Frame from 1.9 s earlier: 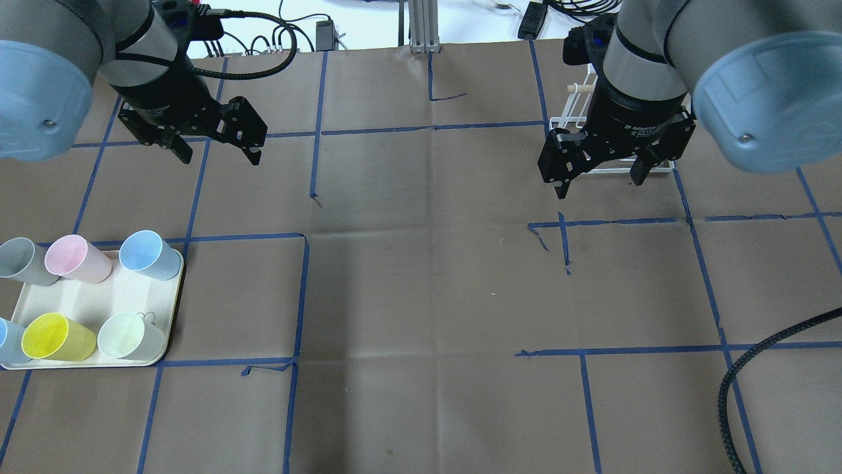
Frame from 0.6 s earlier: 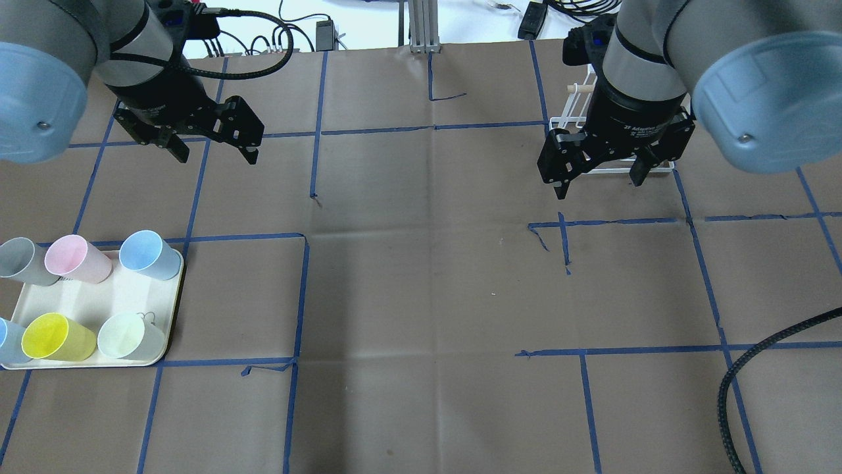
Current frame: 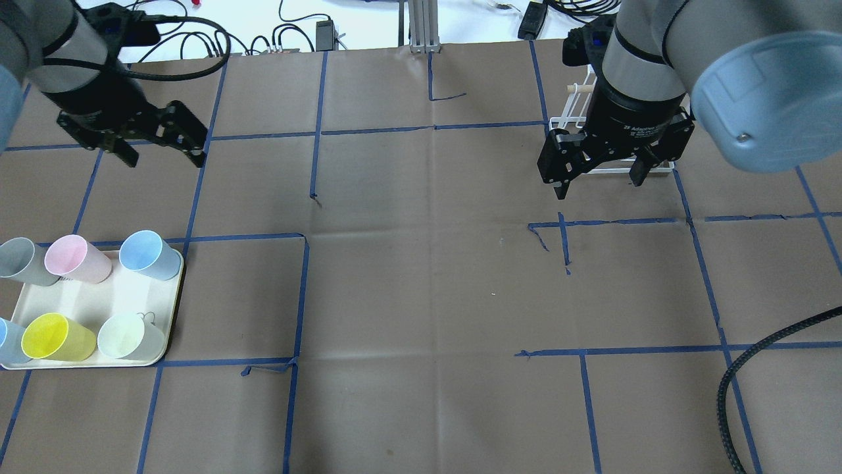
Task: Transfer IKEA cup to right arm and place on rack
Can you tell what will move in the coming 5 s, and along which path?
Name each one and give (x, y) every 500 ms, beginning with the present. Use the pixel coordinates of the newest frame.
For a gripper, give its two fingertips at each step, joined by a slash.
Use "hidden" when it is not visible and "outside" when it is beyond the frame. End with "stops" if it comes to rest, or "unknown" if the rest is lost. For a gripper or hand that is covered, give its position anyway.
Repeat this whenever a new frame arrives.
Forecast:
light blue cup: (150, 255) (150, 255) (150, 255) (150, 255) (150, 255) (144, 251) (134, 245) (124, 239) (140, 200) (166, 148) (192, 97)
robot's left gripper: (140, 163)/(202, 163) (71, 191)/(129, 191) (85, 213)/(139, 213) (116, 230)/(166, 230) (139, 250)/(186, 250) (145, 258)/(187, 258) (145, 262)/(167, 263) (143, 247)/(144, 247) (120, 201)/(121, 201) (153, 138)/(154, 138) (192, 91)/(193, 91)
robot's right gripper: (561, 194)/(630, 183) (561, 193)/(630, 182) (561, 192)/(630, 180) (561, 192)/(629, 181) (560, 193)/(629, 182) (560, 193)/(629, 182) (560, 194)/(627, 183) (560, 192)/(628, 180) (558, 178)/(625, 168) (497, 108)/(558, 119) (471, 42)/(523, 78)

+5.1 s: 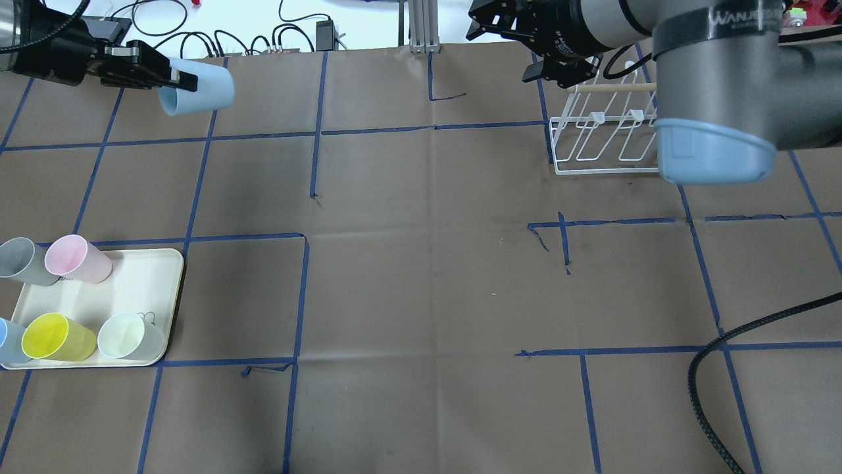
light blue cup: (197, 87) (244, 91) (290, 96) (336, 101) (369, 110) (393, 120) stops
robot's left gripper: (197, 85)/(198, 84) (244, 77)/(245, 77) (295, 97)/(296, 97) (342, 118)/(343, 119) (375, 127)/(376, 128) (401, 139)/(402, 140) stops
robot's right gripper: (472, 36)/(521, 76) (462, 36)/(491, 92) (468, 63)/(477, 123) (473, 71)/(475, 132) (470, 87)/(473, 144) (465, 100)/(468, 155) (449, 96)/(455, 151) (422, 89)/(430, 144) (410, 83)/(418, 138) (399, 84)/(408, 139) (396, 86)/(405, 139)

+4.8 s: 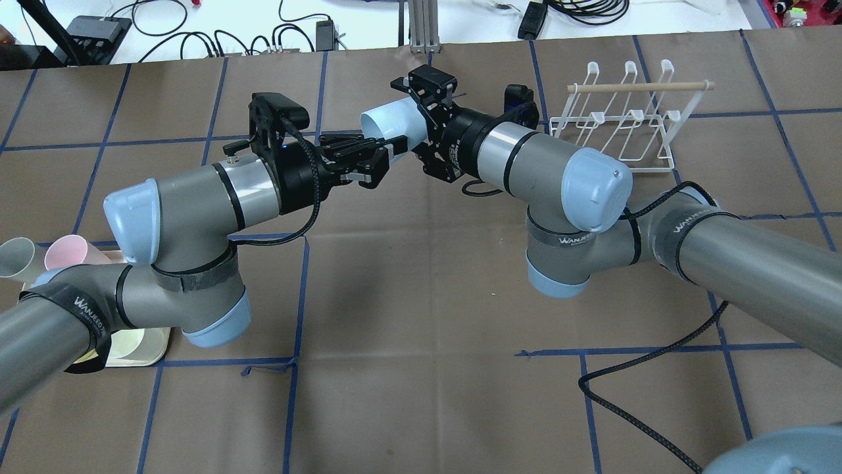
light blue cup: (399, 122) (397, 123) (396, 124) (396, 126) (401, 124) (433, 102) (497, 60) hidden hidden (590, 28) (595, 35)
robot's left gripper: (405, 141)/(406, 141) (405, 141)/(406, 141) (403, 137)/(407, 139) (381, 127)/(414, 142) (338, 132)/(374, 145) (281, 134)/(314, 139) (254, 130)/(290, 124) (252, 141)/(298, 129) (220, 154)/(277, 142) (183, 165)/(249, 156) (166, 177)/(233, 170)
robot's right gripper: (397, 84)/(406, 139) (393, 93)/(400, 133) (392, 95)/(399, 133) (392, 96)/(398, 132) (394, 92)/(402, 127) (423, 65)/(438, 94) (487, 24)/(516, 34) outside outside (570, 4)/(601, 2) (579, 12)/(611, 11)

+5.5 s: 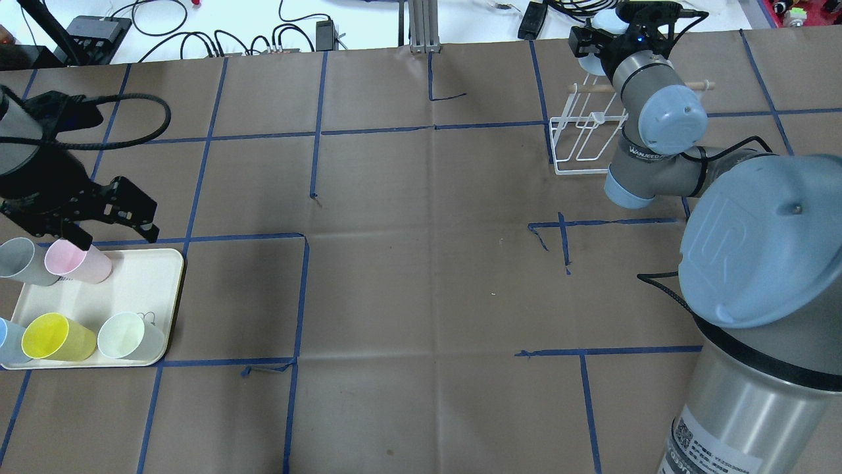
light blue cup: (600, 43) (596, 53) (586, 82) stops
pale whitish-green cup: (132, 337) (132, 337) (132, 337) (132, 337) (132, 337) (130, 337) (126, 336) (112, 312) (84, 256) (80, 170) (120, 91)
robot's left gripper: (93, 243)/(156, 236) (44, 296)/(102, 288) (64, 319)/(119, 311) (99, 332)/(151, 326) (120, 339)/(168, 334) (121, 339)/(168, 335) (131, 339)/(155, 337) (129, 313)/(130, 313) (99, 256)/(100, 255) (88, 161)/(89, 161) (120, 83)/(121, 83)
robot's right gripper: (587, 22)/(618, 22) (583, 32)/(614, 32) (576, 37)/(620, 37) (573, 24)/(621, 24) outside (529, 4)/(567, 29) (524, 22)/(539, 69) (518, 25)/(526, 77) (512, 27)/(520, 80) stops

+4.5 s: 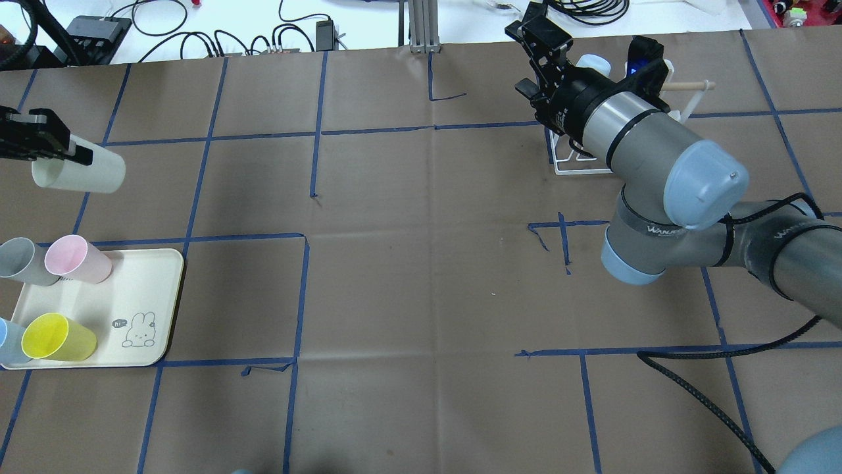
pale whitish-green cup: (80, 167) (121, 88) (182, 46) (269, 47) (331, 63) (381, 79) (396, 85) (399, 86) stops
robot's left gripper: (89, 158)/(90, 158) (121, 81)/(122, 81) (190, 46)/(191, 46) (275, 54)/(276, 54) (336, 79)/(337, 80) (388, 94)/(389, 95) (404, 100)/(405, 101) (406, 101)/(407, 102) stops
robot's right gripper: (512, 28)/(520, 81) (511, 29)/(519, 81) (505, 31)/(513, 83) (503, 37)/(511, 88) (501, 43)/(505, 97) (489, 57)/(488, 113) (467, 75)/(468, 129) (451, 75)/(447, 131) (427, 67)/(425, 123) (414, 61)/(414, 117) (409, 56)/(409, 112)

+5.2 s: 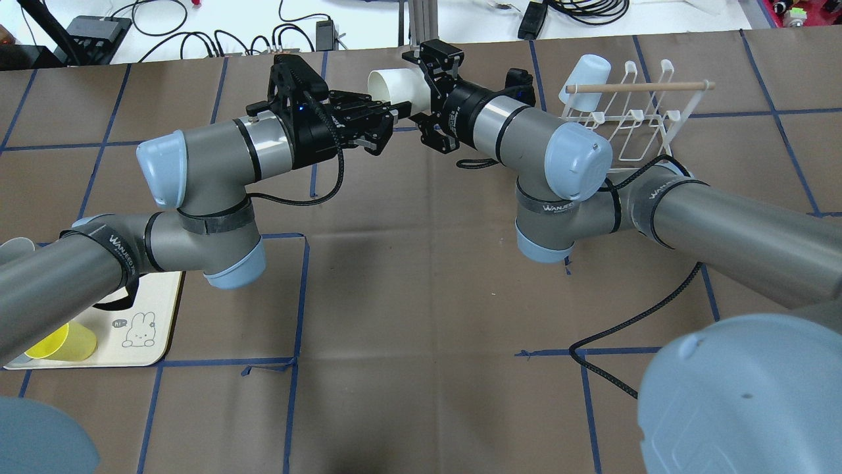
pale whitish-green cup: (403, 91) (402, 91) (401, 91) (423, 79) (446, 67) (470, 54) (543, 39) (608, 34) (665, 28) (682, 32) (682, 39)
robot's left gripper: (408, 106)/(409, 106) (409, 105)/(410, 106) (402, 99)/(414, 109) (376, 92)/(406, 115) (303, 92)/(333, 112) (269, 84)/(304, 94) (268, 87)/(313, 86) (231, 121)/(285, 120) (201, 156)/(261, 153) (197, 169)/(259, 165) (193, 176)/(257, 170)
robot's right gripper: (409, 56)/(409, 111) (405, 64)/(406, 103) (404, 64)/(405, 103) (404, 64)/(405, 103) (411, 55)/(411, 95) (471, 19)/(478, 55) (540, 3)/(561, 23) (601, 3)/(632, 6) (650, 1)/outside (666, 13)/(702, 8) (661, 25)/(697, 21)

